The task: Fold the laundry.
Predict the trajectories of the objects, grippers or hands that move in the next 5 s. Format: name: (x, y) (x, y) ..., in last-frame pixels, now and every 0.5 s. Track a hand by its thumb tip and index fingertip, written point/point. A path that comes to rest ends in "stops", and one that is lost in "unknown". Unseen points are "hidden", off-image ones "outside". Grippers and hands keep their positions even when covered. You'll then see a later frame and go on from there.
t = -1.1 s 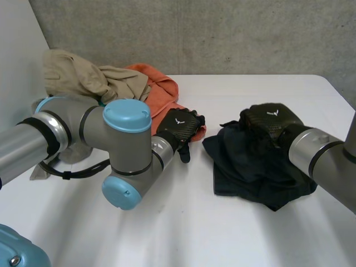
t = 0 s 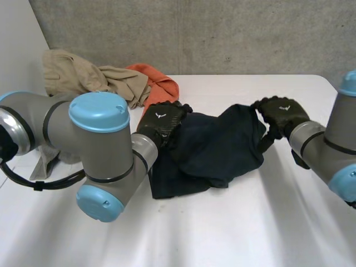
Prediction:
black shorts: (205, 150) (204, 150) (192, 144) (188, 150) (220, 180) (227, 177) (219, 127) (192, 89) (190, 157) (188, 155) (186, 153)
left robot hand: (172, 148)/(190, 110) (155, 155)/(175, 109) (188, 111)/(197, 84) (218, 95)/(230, 61) (174, 197)/(192, 148) (162, 171)/(171, 131) (164, 101)/(171, 75) outside (137, 70)/(139, 17) (141, 131)/(145, 91) (145, 192)/(152, 164)
right robot hand: (261, 149)/(253, 106) (280, 160)/(263, 109) (297, 163)/(280, 112) (305, 158)/(286, 110) (300, 179)/(268, 137) (293, 149)/(275, 127) (307, 99)/(298, 86) outside (260, 87)/(265, 36) (257, 130)/(253, 93) (254, 174)/(241, 150)

